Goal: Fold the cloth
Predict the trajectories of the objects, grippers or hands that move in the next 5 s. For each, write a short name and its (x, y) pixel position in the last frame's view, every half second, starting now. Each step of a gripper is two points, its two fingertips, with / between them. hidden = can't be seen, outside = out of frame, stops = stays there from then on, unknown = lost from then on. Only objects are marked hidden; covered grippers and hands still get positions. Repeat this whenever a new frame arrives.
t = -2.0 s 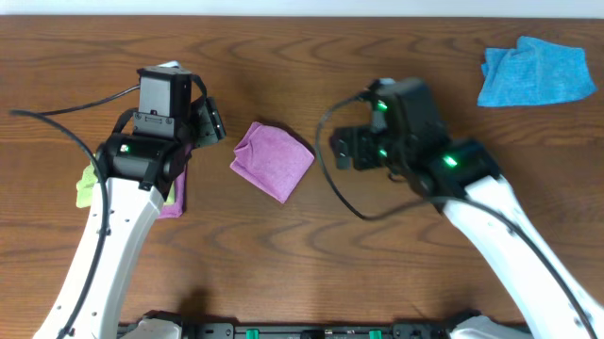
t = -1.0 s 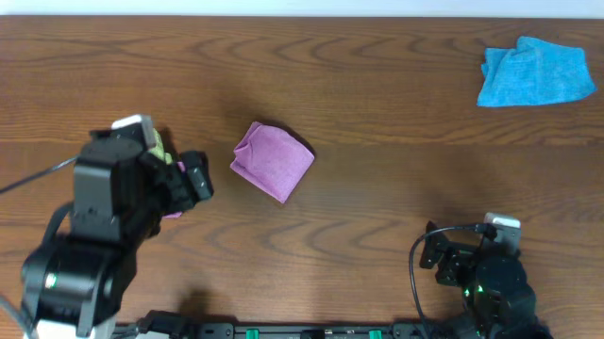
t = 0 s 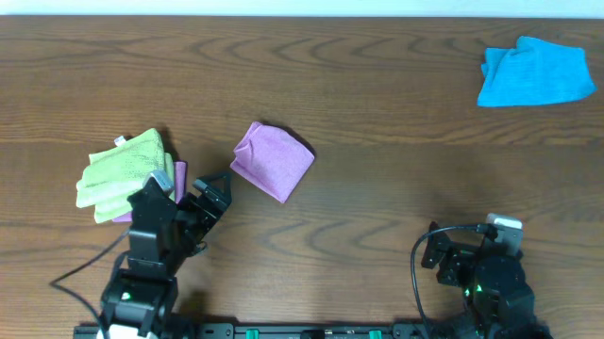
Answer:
folded purple cloth: (273, 161) (273, 161) (273, 161) (273, 161) (274, 161) (275, 164) (277, 172) (281, 180) (275, 186) (231, 171) (178, 144)
robot's left gripper: (206, 202)/(226, 174) (227, 193)/(238, 161) (236, 199)/(246, 165) (241, 181)/(252, 148) (249, 171)/(260, 142) (253, 171)/(256, 164) (262, 175)/(262, 174) (259, 184)/(259, 183) (263, 183)/(264, 183) (219, 159)/(219, 158) (157, 142)/(158, 142)

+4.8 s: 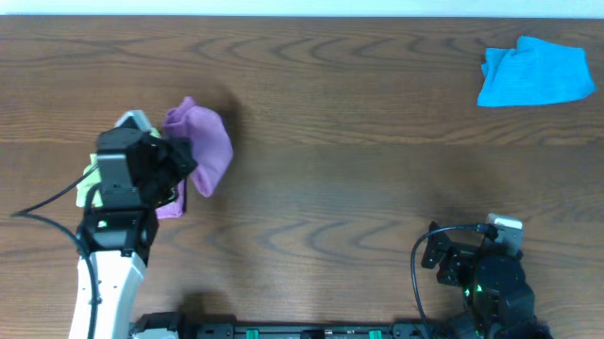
folded purple cloth: (197, 146) (150, 142) (142, 137) (139, 133) (142, 145) (138, 154) (134, 163) (130, 172) stops
robot's left gripper: (180, 143)/(181, 142) (138, 141)/(139, 141) (131, 137)/(132, 136) (128, 131)/(129, 130) (128, 146)/(128, 145) (125, 170)/(125, 169) (118, 186)/(118, 185) (104, 201)/(112, 186) (92, 211)/(115, 169) (99, 187)/(125, 150) (128, 158)/(172, 137)

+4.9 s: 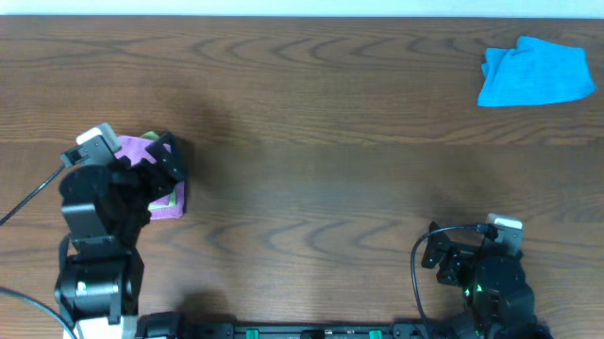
robot's left gripper: (129, 158)/(170, 136) (111, 161)/(161, 140) (119, 185)/(172, 173) (139, 210)/(189, 206) (147, 237)/(196, 235) (158, 243)/(205, 244) (162, 240)/(209, 245) stops
robot's right gripper: (433, 224)/(484, 234) (433, 224)/(484, 234) (433, 224)/(484, 234) (433, 224)/(484, 234) (433, 224)/(484, 234) (433, 224)/(484, 234) (433, 224)/(484, 234) (433, 224)/(484, 234) (433, 224)/(484, 234) (431, 227)/(482, 231) (425, 235)/(475, 234)

